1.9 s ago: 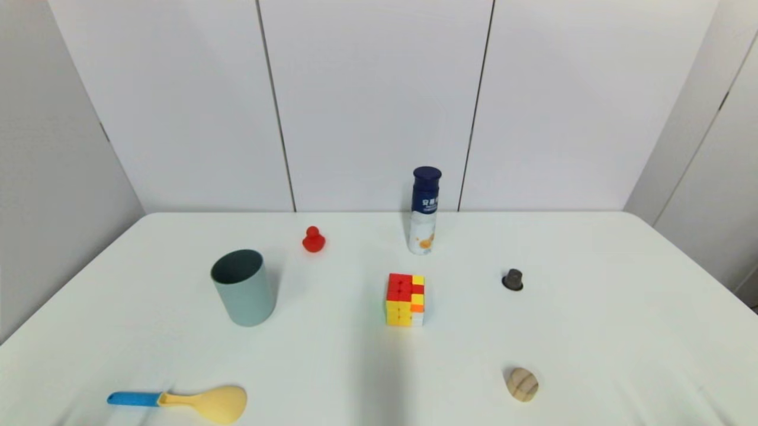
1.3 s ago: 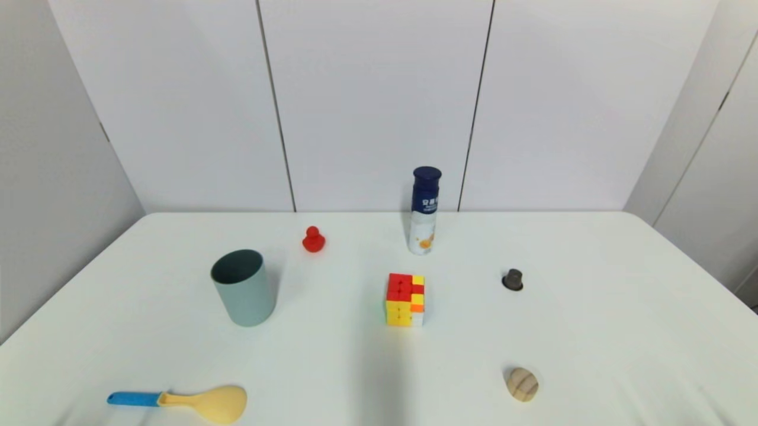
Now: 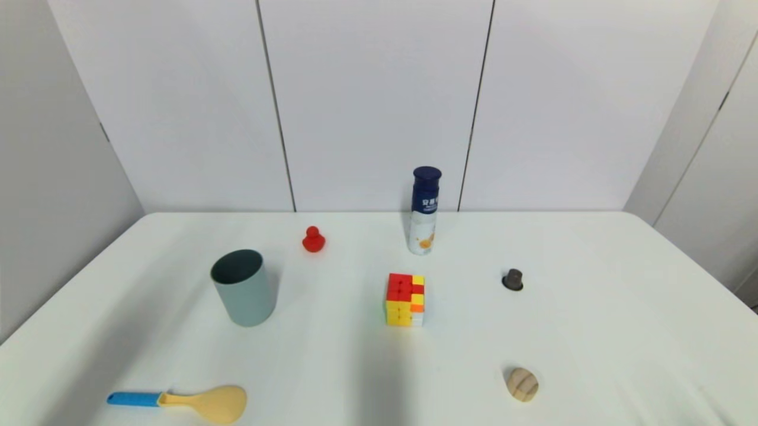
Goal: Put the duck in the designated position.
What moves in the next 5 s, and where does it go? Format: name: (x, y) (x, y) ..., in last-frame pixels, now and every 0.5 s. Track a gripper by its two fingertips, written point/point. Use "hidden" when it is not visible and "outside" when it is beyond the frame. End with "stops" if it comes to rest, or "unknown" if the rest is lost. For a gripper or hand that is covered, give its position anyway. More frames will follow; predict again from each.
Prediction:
robot's left gripper: outside outside outside (227, 64)/(286, 80) (255, 135)/(304, 152) (275, 170)/(318, 187) (284, 196)/(324, 213) (286, 217)/(325, 233) (286, 228)/(325, 243) (290, 232)/(328, 247) (292, 235)/(327, 249)

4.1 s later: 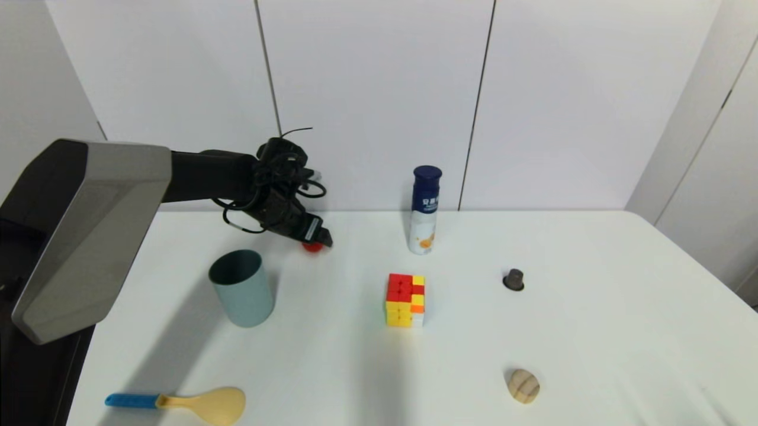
small red toy duck: (314, 239) (314, 239) (314, 239) (311, 232) (318, 202) (341, 172) (371, 174) (392, 204) hidden hidden hidden
robot's left gripper: (287, 229)/(326, 244) (291, 233)/(328, 248) (296, 237)/(324, 248) (301, 235)/(316, 241) (303, 205)/(319, 211) (326, 164)/(344, 170) (358, 171)/(377, 179) (378, 199)/(397, 207) (384, 227)/(401, 236) (385, 246)/(402, 254) (392, 246)/(408, 253)

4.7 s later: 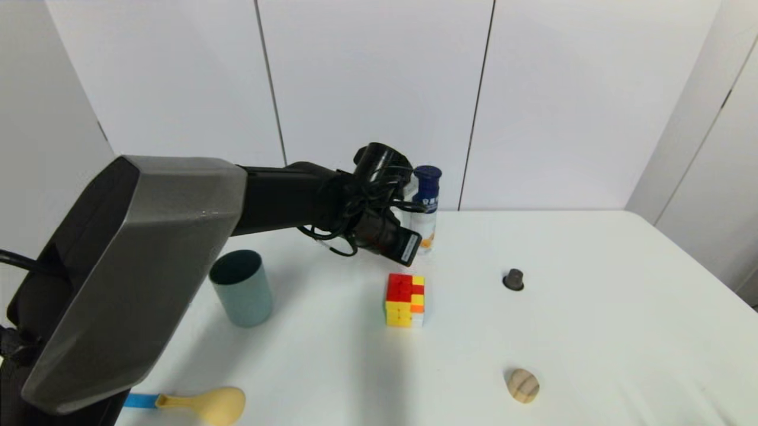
robot's left gripper: (390, 244)/(406, 252) (390, 247)/(405, 254) (384, 247)/(399, 254) (376, 243)/(407, 258) (369, 198)/(411, 214) (325, 109)/(386, 122) (163, 52)/(239, 75) outside/(41, 134) outside outside outside

